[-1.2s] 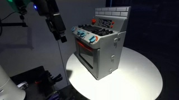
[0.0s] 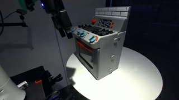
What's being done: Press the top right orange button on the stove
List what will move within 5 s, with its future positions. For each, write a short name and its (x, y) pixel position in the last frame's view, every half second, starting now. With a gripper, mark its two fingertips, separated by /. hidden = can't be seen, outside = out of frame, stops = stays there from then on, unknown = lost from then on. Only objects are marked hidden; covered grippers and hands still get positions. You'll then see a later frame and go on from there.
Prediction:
gripper: (71, 39)/(64, 38) (83, 33)/(76, 33) (91, 26)/(84, 26) (99, 20)/(93, 21) (104, 22)/(98, 22) (110, 23)/(104, 22) (110, 24)/(104, 23) (110, 25)/(104, 24) (112, 24)/(106, 23) (114, 25)/(108, 23) (116, 25)/(110, 23)

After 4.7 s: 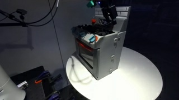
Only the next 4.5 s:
gripper: (115, 25)/(109, 23) (117, 25)/(111, 23) (117, 25)/(111, 23) (118, 25)/(112, 23) (118, 25)/(112, 23) (119, 25)/(113, 23) (117, 24)/(111, 23) (110, 23)/(103, 21) (99, 18)/(92, 17) (94, 15)/(87, 14)

